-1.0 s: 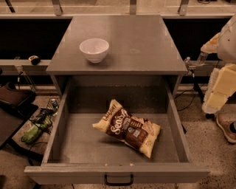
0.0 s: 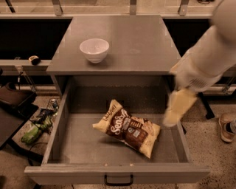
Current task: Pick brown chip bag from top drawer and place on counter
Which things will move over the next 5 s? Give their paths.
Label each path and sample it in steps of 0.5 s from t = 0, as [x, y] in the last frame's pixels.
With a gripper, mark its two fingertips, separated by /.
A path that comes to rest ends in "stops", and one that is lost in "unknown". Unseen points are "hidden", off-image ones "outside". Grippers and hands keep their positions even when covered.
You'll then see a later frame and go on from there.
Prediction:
brown chip bag: [128, 128] [128, 128] [128, 128] [126, 130] [125, 134] [126, 130] [135, 114] [144, 82] [149, 45] [154, 23] [158, 15]
robot gripper: [168, 124]/[171, 71] [147, 134]/[153, 90] [125, 145]/[134, 110] [123, 147]/[131, 120] [124, 141]/[129, 129] [126, 133]/[130, 126] [135, 115]/[138, 107] [145, 82]/[147, 75] [150, 45]/[152, 37] [154, 22]/[156, 15] [158, 15]/[160, 8]

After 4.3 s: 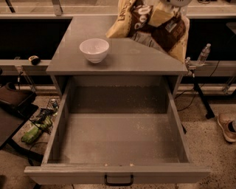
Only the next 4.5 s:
brown chip bag: [152, 25] [156, 18] [161, 10] [164, 4] [159, 5] [148, 11] [145, 16] [144, 17] [142, 20] [139, 25]
robot gripper: [152, 25]/[155, 17] [156, 17]/[158, 10] [161, 10]/[162, 4] [163, 5]/[165, 0] outside [150, 10]/[151, 6] [146, 15]/[147, 10] [145, 16]/[146, 11] [143, 20]/[144, 10] [141, 26]/[141, 9]

